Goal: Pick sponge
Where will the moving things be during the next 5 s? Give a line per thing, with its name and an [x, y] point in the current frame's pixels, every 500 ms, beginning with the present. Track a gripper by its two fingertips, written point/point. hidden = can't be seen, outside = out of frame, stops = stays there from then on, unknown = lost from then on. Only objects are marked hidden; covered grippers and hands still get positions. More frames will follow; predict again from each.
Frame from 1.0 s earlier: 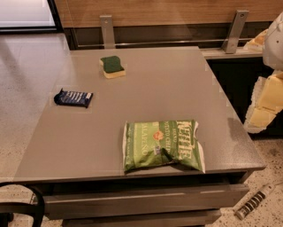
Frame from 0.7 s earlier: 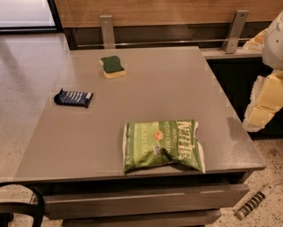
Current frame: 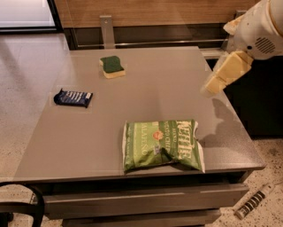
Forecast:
robot gripper: [205, 92]/[225, 27] [171, 72]/[199, 16] [153, 63]/[183, 12] [147, 63]/[178, 14] [135, 61]/[166, 20] [123, 61]/[153, 25] [112, 63]/[142, 30] [105, 70]/[133, 41] [101, 78]/[129, 51] [101, 81]/[128, 57] [103, 80]/[126, 60]

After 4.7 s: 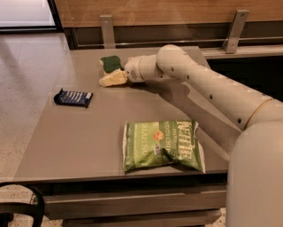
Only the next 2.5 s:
green and yellow sponge: [112, 67] [112, 66] [112, 66] [112, 66] [112, 66] [112, 54]
robot gripper: [101, 82]/[128, 59] [103, 78]/[125, 60] [105, 74]/[121, 61] [105, 74]/[121, 61] [106, 73]/[121, 60] [108, 63]/[121, 48]

